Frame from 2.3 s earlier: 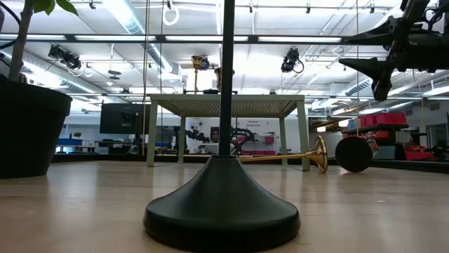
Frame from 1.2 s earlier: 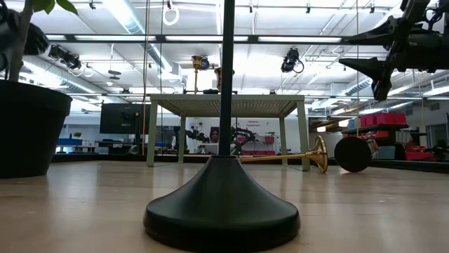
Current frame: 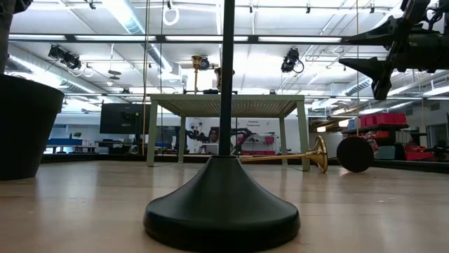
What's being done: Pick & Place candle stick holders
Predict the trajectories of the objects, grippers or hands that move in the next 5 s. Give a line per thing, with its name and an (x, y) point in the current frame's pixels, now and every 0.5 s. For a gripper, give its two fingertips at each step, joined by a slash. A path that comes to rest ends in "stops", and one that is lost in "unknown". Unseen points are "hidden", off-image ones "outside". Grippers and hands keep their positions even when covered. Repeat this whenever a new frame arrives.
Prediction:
plant in black pot: (25, 118) (25, 118) (25, 118) (25, 117) (25, 116) (25, 117) (23, 119) (20, 122) stops

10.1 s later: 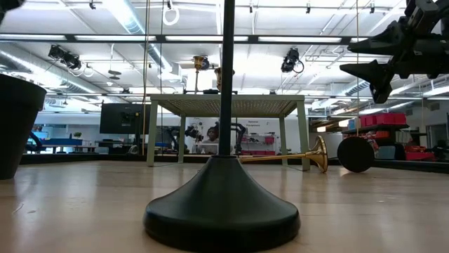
black candlestick holder: hidden hidden hidden hidden (247, 10) (253, 12) (253, 10) (254, 10) (255, 12) (275, 17) (290, 42)
robot's right gripper: (345, 51)/(340, 68) (346, 50)/(340, 67) (346, 51)/(340, 68) (346, 36)/(340, 54) (339, 12)/(333, 29) outside outside outside outside outside (285, 37)/(285, 37)

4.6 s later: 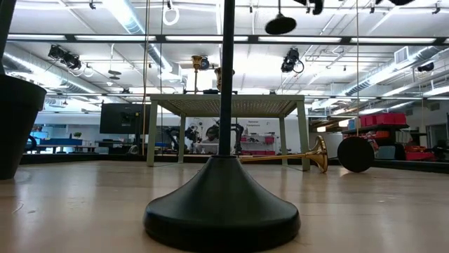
black candlestick holder: (280, 18) (287, 47) (273, 67) (263, 73) (264, 73) (266, 73) stops
robot's right gripper: outside (282, 44)/(282, 44) (267, 70)/(267, 70) (260, 76)/(260, 76) (262, 81)/(262, 81) (260, 82)/(261, 82) (260, 80)/(263, 81) (275, 74)/(281, 77) (286, 72)/(288, 78) (303, 67)/(298, 76) (305, 79)/(298, 84)

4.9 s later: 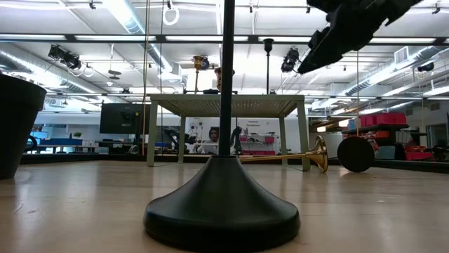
gold candlestick holder: (288, 155) (288, 155) (288, 156) (289, 156) (290, 156) (294, 132) (298, 96) hidden hidden (241, 1) (239, 2)
robot's right gripper: (307, 67)/(300, 74) (283, 122)/(281, 118) (274, 149)/(273, 141) (272, 163)/(272, 155) (274, 167)/(273, 164) (277, 158)/(277, 158) (288, 64)/(288, 64) outside outside outside outside

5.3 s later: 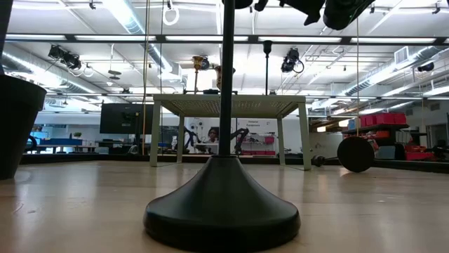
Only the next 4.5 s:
gold candlestick holder: (238, 2) (232, 6) (227, 9) (203, 18) (193, 35) (187, 58) (185, 66) (190, 70) stops
robot's left gripper: outside outside outside outside (201, 15)/(201, 15) (196, 45)/(196, 44) (194, 58)/(194, 58) (197, 65)/(197, 65) (197, 71)/(198, 70) (197, 71)/(198, 67)

